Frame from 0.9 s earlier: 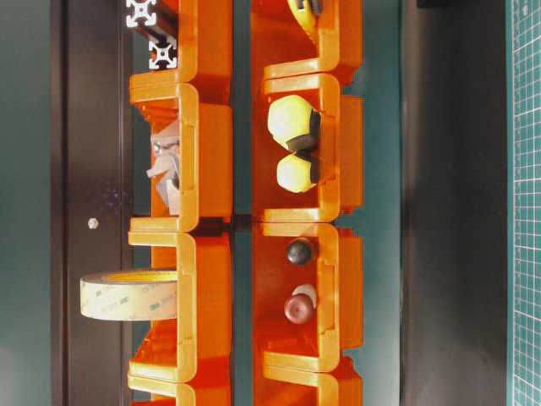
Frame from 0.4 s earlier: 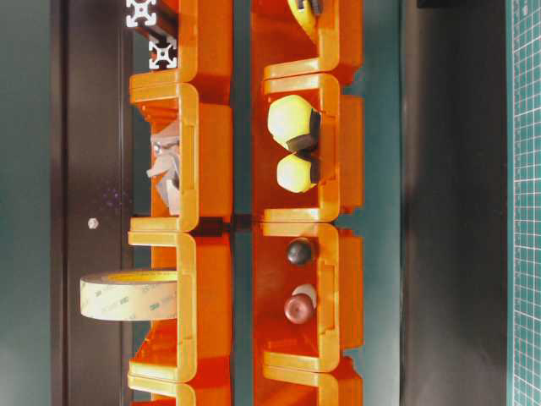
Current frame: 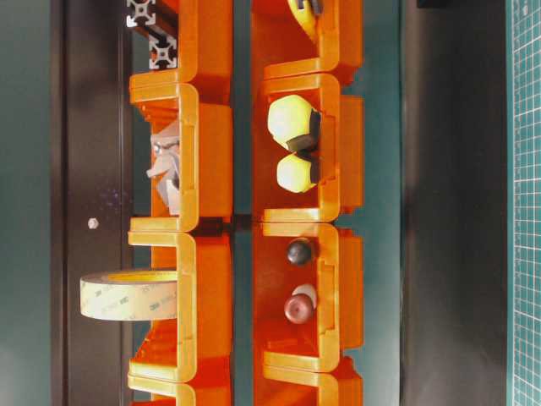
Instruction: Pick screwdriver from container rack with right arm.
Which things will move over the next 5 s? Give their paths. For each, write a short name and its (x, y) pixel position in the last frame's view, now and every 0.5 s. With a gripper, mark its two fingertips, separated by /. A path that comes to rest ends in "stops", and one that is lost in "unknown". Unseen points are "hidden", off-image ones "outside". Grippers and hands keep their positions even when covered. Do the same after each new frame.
large yellow and black screwdriver: (294, 125) (294, 125) (294, 125) (294, 125) (294, 125) (294, 125) (277, 125) (254, 124) (202, 94) (153, 72) (119, 72)
black two-finger gripper: outside (186, 71)/(241, 0) (195, 74)/(255, 39) (210, 98)/(292, 81) (243, 123)/(330, 110) (272, 138)/(349, 124) (258, 138)/(320, 127) (235, 134)/(281, 129) (165, 92)/(215, 90) (118, 63)/(174, 63) outside

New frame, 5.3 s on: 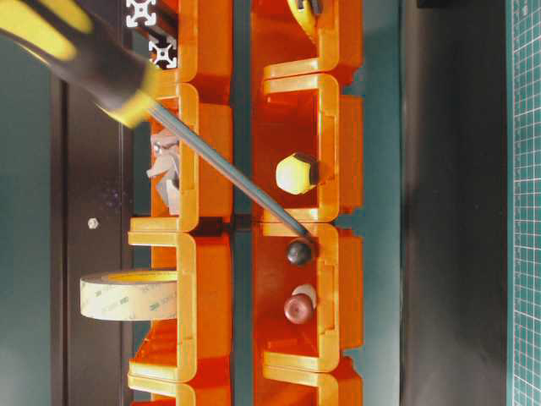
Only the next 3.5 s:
large yellow and black screwdriver: (100, 71) (291, 150) (417, 238) (479, 211) (521, 181) (534, 156) hidden hidden
black two-finger gripper: outside (222, 145)/(308, 114) (364, 242)/(442, 215) (440, 219)/(510, 188) (487, 201)/(539, 163) (482, 183)/(535, 140) (438, 160)/(519, 121) (395, 137)/(503, 101)

